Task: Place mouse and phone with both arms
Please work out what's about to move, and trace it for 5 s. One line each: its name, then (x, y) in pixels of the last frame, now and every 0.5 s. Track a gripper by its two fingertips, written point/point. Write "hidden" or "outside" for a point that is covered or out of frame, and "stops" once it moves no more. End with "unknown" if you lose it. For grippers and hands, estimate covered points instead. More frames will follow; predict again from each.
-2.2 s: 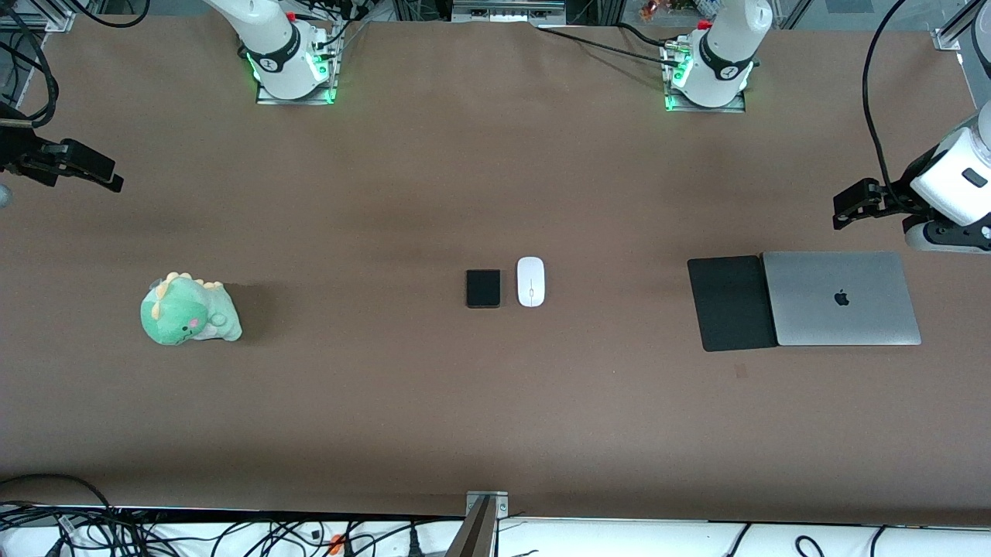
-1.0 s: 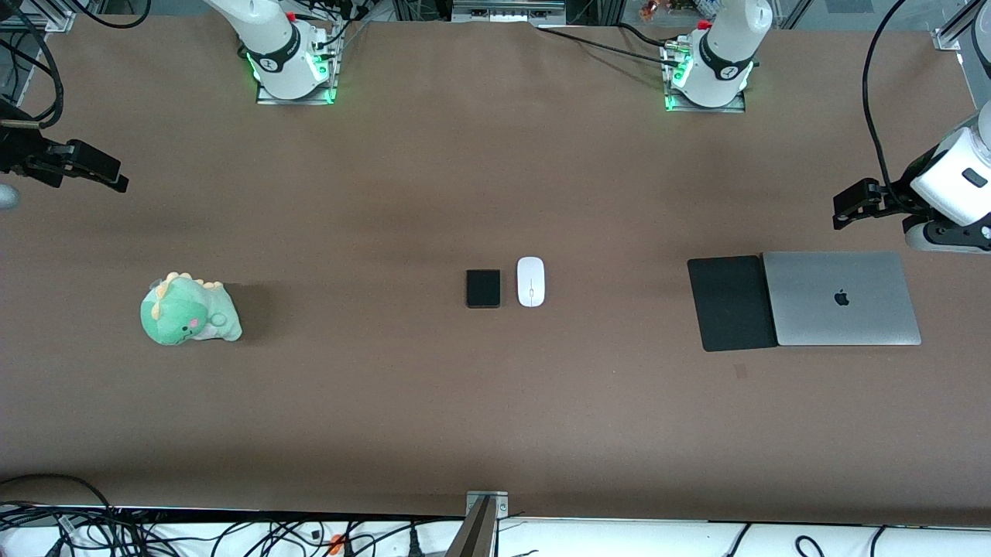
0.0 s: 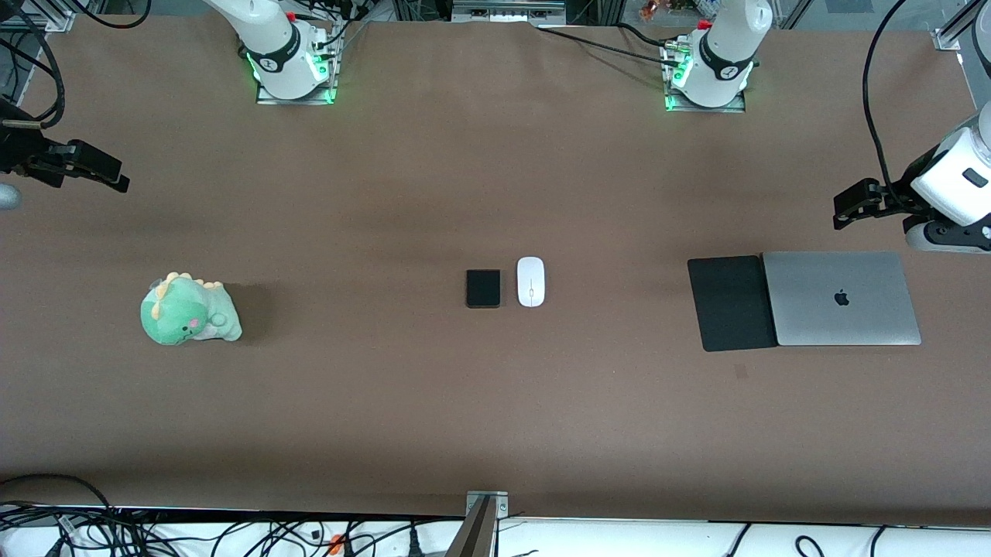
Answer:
robot's right gripper: (63, 182)/(123, 187) (63, 182)/(123, 187) (64, 182)/(124, 186) (83, 182)/(142, 186) (124, 201)/(180, 202) (218, 232)/(272, 233) (338, 256)/(388, 255) (423, 267)/(467, 267) (452, 281)/(493, 283) (463, 290)/(503, 291) (463, 292)/(503, 292)

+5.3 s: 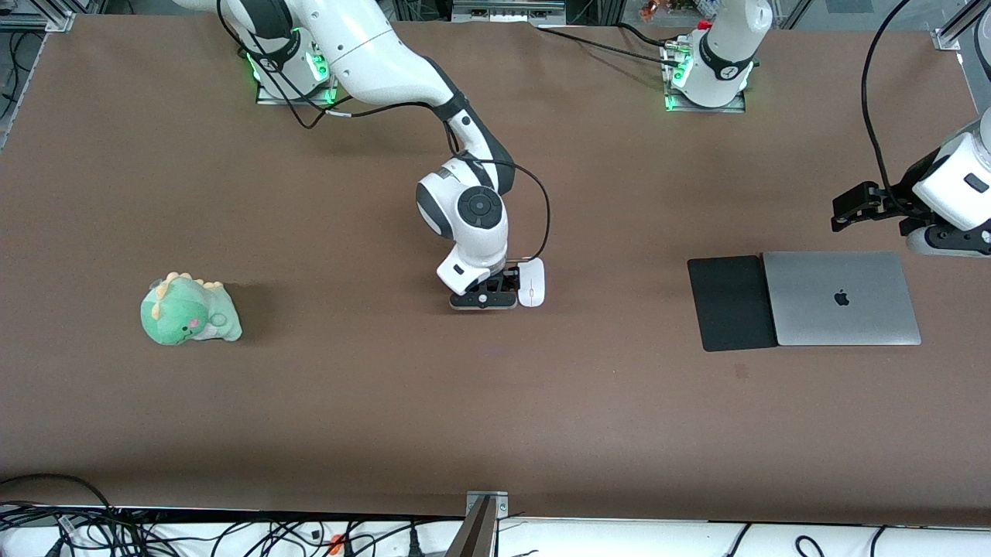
small black phone: (483, 288) (472, 295) (445, 302) (371, 308) (297, 314) (278, 307) stops
white computer mouse: (531, 282) (531, 282) (531, 282) (531, 282) (531, 282) (531, 282) (531, 282) (529, 283) (576, 286) (699, 295) hidden
robot's left gripper: (836, 225)/(899, 228) (831, 224)/(893, 228) (810, 210)/(869, 216) (711, 240)/(762, 254) (583, 266)/(629, 276) (517, 272)/(558, 277) (509, 278)/(549, 282) (515, 282)/(540, 285) (566, 284)/(594, 284) (701, 307)/(732, 310) (716, 313)/(745, 317)
robot's right gripper: (466, 292)/(503, 292) (468, 294)/(500, 294) (425, 314)/(460, 311) (324, 338)/(360, 336) (260, 325)/(295, 325) (262, 310)/(295, 310) (250, 307)/(291, 307) (198, 313)/(245, 314) (137, 275)/(189, 277) (50, 227)/(110, 233) (36, 220)/(97, 225)

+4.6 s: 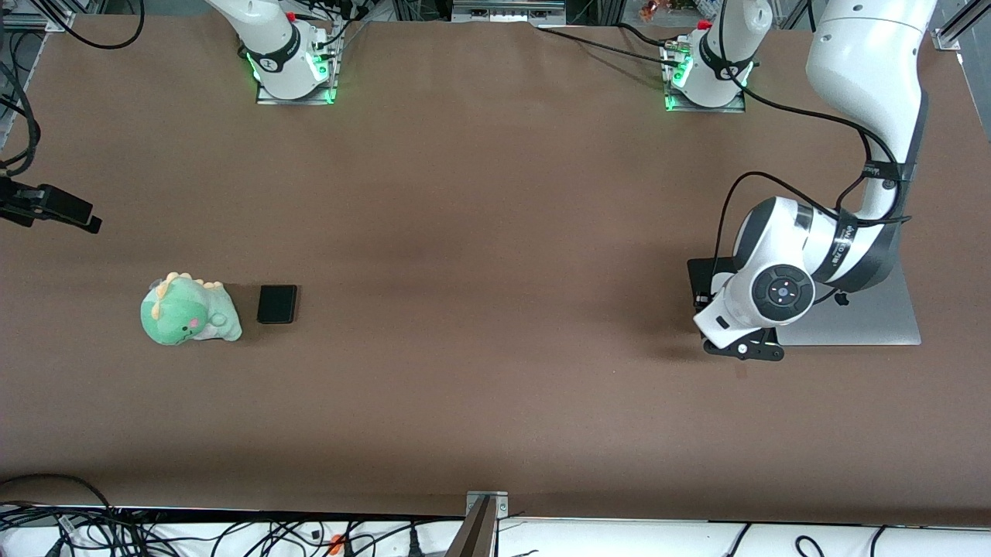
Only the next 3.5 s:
robot's left gripper: (709, 304)/(739, 307) (721, 311)/(749, 314) (722, 301)/(763, 306) (740, 291)/(790, 296) (767, 255)/(826, 258) (817, 230)/(881, 234) (833, 213)/(898, 218) (828, 208)/(893, 212)

